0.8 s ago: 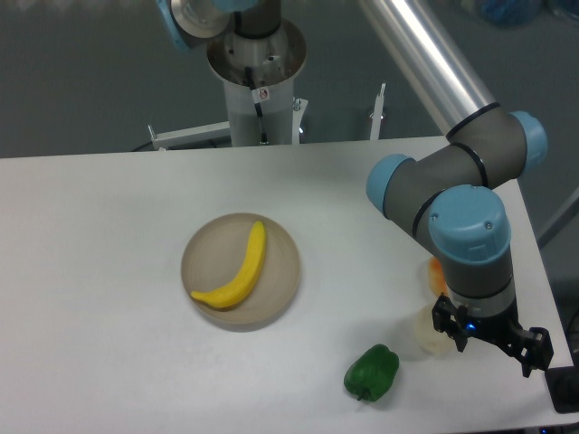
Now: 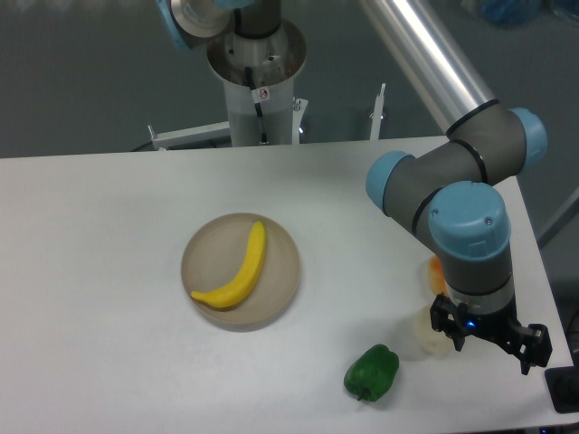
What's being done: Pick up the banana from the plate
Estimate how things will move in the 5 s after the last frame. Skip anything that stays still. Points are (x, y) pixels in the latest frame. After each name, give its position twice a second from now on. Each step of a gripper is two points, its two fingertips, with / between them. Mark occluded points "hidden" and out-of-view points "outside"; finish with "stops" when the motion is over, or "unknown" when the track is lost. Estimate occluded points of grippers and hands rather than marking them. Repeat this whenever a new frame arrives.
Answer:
yellow banana: (240, 274) (240, 274) (240, 274) (240, 274) (240, 274) (240, 274) (240, 274) (240, 274) (235, 270) (237, 271) (274, 264)
gripper: (526, 369)/(463, 347) (514, 359)/(453, 338) (482, 297)/(425, 281) (403, 255)/(348, 246) (328, 260)/(278, 247) (287, 267)/(242, 253) (271, 271)/(228, 255) (269, 273)/(229, 258) (256, 271)/(237, 264) (256, 272)/(239, 265) (296, 269)/(277, 262)

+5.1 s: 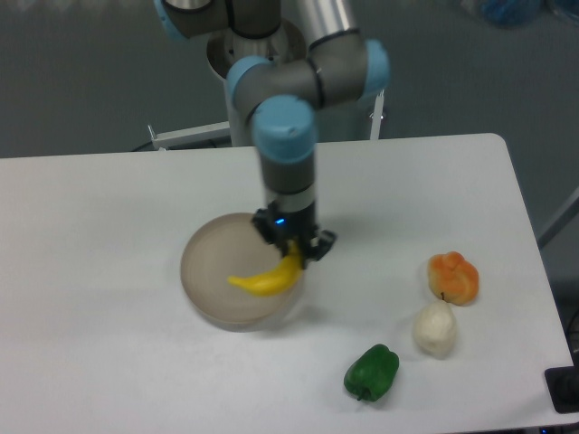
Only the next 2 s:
yellow banana: (280, 263) (364, 250) (410, 254) (426, 263) (429, 269)
gripper: (303, 266)/(285, 260) (391, 249)/(370, 242) (445, 254)/(424, 246) (452, 262)/(431, 254) (458, 271)/(436, 263)

